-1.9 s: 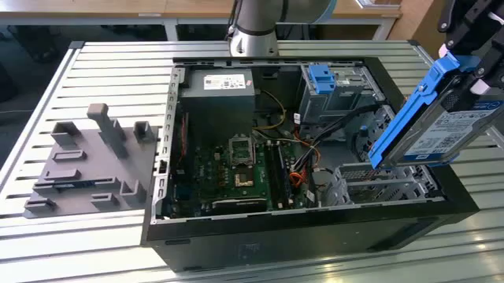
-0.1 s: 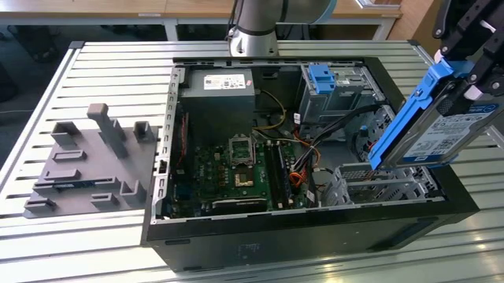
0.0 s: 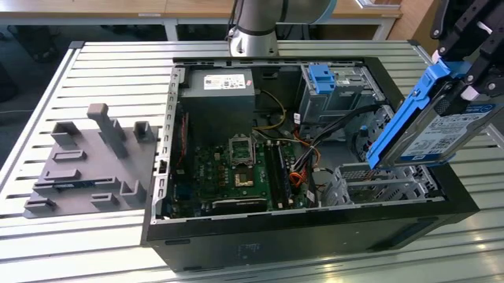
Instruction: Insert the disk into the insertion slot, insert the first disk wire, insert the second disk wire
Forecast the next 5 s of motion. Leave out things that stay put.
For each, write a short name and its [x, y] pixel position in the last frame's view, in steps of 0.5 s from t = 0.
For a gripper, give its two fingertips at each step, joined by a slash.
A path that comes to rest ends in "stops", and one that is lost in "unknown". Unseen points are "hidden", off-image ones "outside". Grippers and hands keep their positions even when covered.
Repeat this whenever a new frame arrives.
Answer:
hard disk in blue caddy: [446, 117] [440, 115] [435, 116] [432, 118] [432, 119] [431, 119] [429, 121] [426, 123] [422, 125] [419, 128] [417, 129]
gripper: [429, 90]/[444, 109] [423, 89]/[437, 108] [417, 93]/[430, 112] [415, 94]/[428, 113] [414, 95]/[427, 114] [414, 96]/[426, 115] [412, 97]/[425, 116] [410, 98]/[422, 117] [406, 101]/[418, 120] [403, 105]/[414, 124] [401, 107]/[412, 126]

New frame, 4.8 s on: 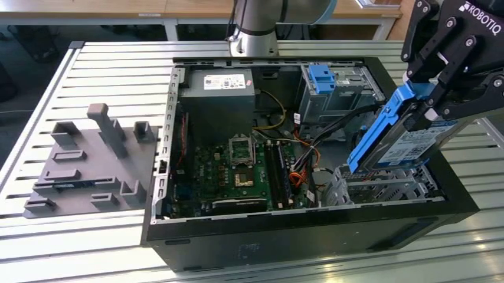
hard disk in blue caddy: [417, 129] [417, 130] [416, 130] [415, 131] [414, 132] [413, 133] [411, 135] [410, 136] [409, 137] [407, 139] [406, 141]
gripper: [401, 106]/[413, 125] [400, 107]/[412, 126] [400, 108]/[411, 126] [399, 110]/[410, 128] [398, 111]/[408, 130] [396, 114]/[406, 132] [395, 115]/[405, 134] [393, 117]/[403, 136] [392, 119]/[402, 137] [391, 120]/[400, 138] [390, 122]/[399, 140]

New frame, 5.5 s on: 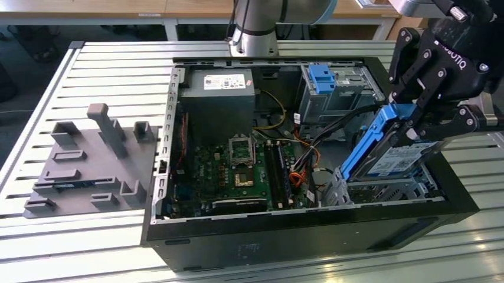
gripper: [388, 124]/[397, 142] [387, 125]/[396, 144] [386, 127]/[395, 145] [386, 127]/[394, 146] [385, 128]/[394, 146] [385, 129]/[394, 147] [385, 129]/[393, 147] [384, 130]/[393, 148] stops

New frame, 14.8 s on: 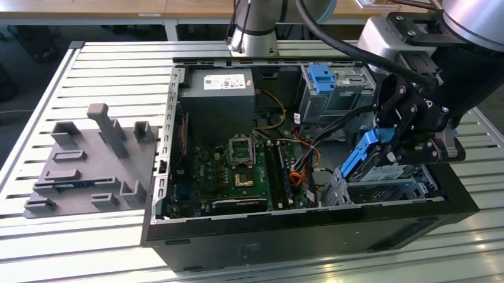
hard disk in blue caddy: [387, 160] [377, 172] [365, 187] stops
gripper: [374, 145]/[381, 163] [372, 146]/[380, 166] [369, 146]/[380, 172] [367, 152]/[376, 174] [367, 160]/[371, 171] [367, 165]/[367, 167] [366, 166]/[366, 167] [366, 167]/[366, 167] [366, 167]/[366, 168] [367, 167]/[367, 167] [373, 167]/[373, 167]

